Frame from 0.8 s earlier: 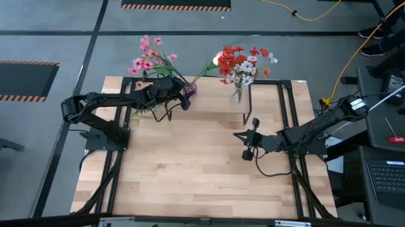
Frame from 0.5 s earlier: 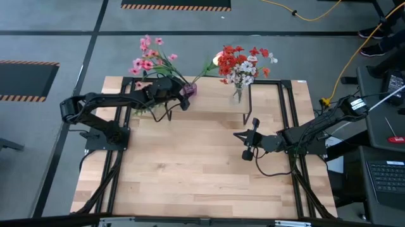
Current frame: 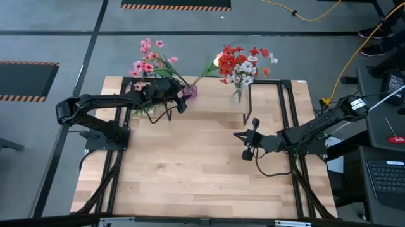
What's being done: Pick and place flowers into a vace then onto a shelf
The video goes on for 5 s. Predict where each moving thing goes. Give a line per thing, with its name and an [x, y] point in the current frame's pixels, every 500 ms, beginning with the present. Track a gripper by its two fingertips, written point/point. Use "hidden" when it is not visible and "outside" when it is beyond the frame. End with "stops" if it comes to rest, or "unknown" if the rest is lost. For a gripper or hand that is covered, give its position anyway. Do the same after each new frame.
robot's left gripper: [187, 87]/[192, 95] [182, 88]/[187, 96] [178, 95]/[182, 104] [178, 111]/[181, 120] [182, 129]/[183, 139] [172, 129]/[172, 131] [163, 127]/[163, 127] [161, 123]/[161, 123] [161, 121]/[161, 121] stops
robot's right gripper: [234, 135]/[234, 134] [234, 135]/[234, 134] [234, 135]/[234, 134] [233, 136]/[233, 135] [233, 136]/[233, 135] [233, 136]/[233, 135] [232, 137]/[232, 136] [242, 134]/[242, 134] [251, 133]/[251, 133] [256, 140]/[255, 139] [255, 140]/[255, 139]

